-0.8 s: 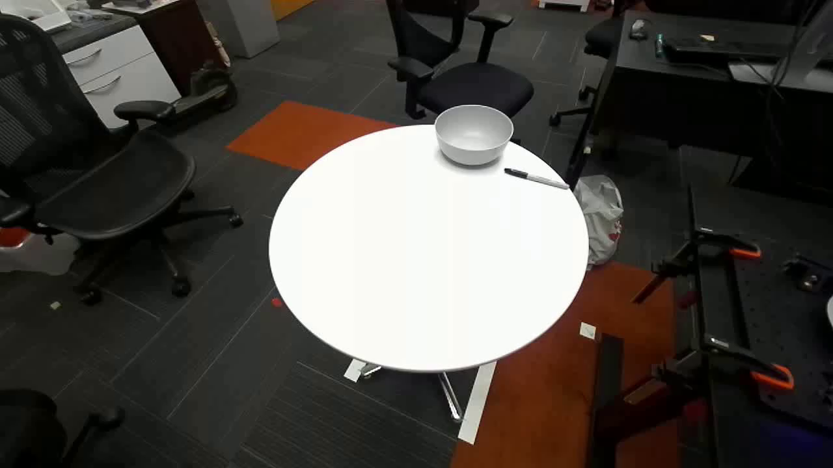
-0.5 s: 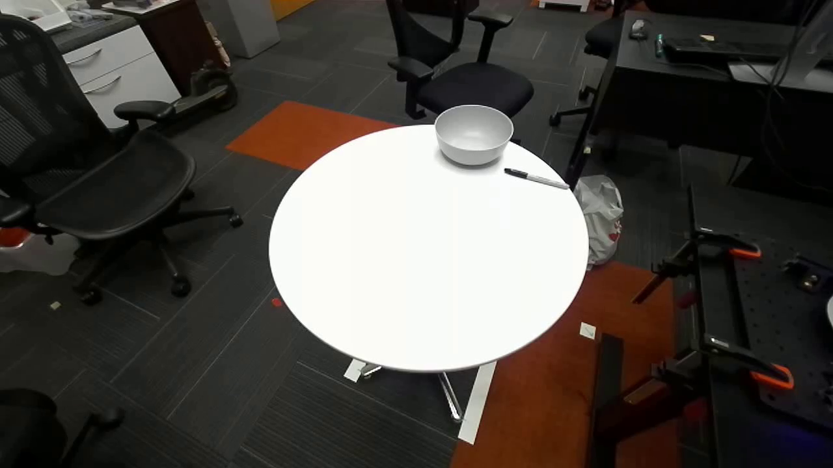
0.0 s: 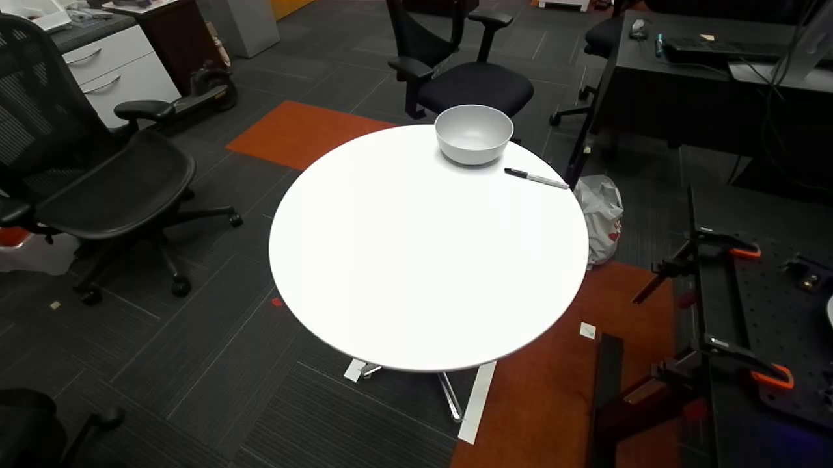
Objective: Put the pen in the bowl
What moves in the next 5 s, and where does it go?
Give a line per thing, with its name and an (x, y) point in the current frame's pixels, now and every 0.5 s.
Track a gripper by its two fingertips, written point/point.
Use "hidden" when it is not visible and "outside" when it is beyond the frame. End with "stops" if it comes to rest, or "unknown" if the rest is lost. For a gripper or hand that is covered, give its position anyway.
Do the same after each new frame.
gripper: outside (686, 8)/(696, 52) (615, 74)/(607, 110) (580, 113)/(564, 142) (572, 128)/(554, 156) (566, 127)/(550, 155) (557, 137)/(543, 166) (546, 142)/(535, 171) (536, 149)/(528, 177) (528, 163)/(525, 176) (524, 167)/(523, 171)

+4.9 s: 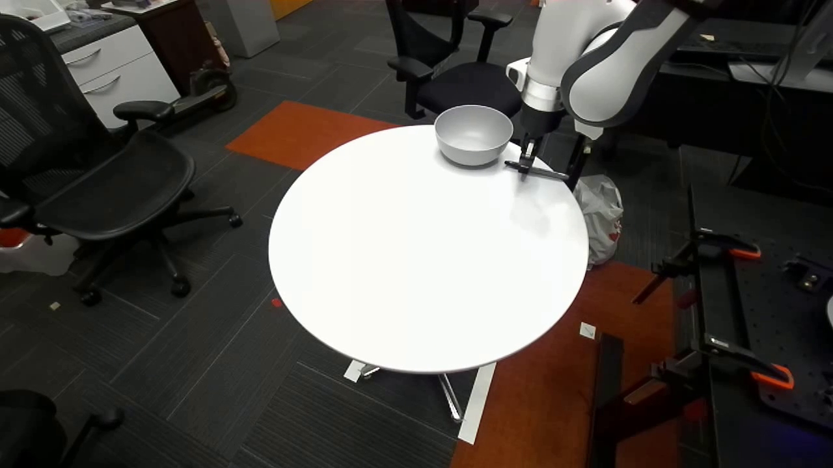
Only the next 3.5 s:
black and gray pen: (536, 170) (513, 154) (489, 138) (484, 115) (479, 92) (478, 112) (476, 131) (475, 144)
gripper: (525, 165)/(524, 170) (496, 186)/(495, 191) (476, 134)/(475, 139) (475, 81)/(472, 86) (469, 85)/(466, 88) (468, 99)/(462, 106) (471, 90)/(455, 108) unknown

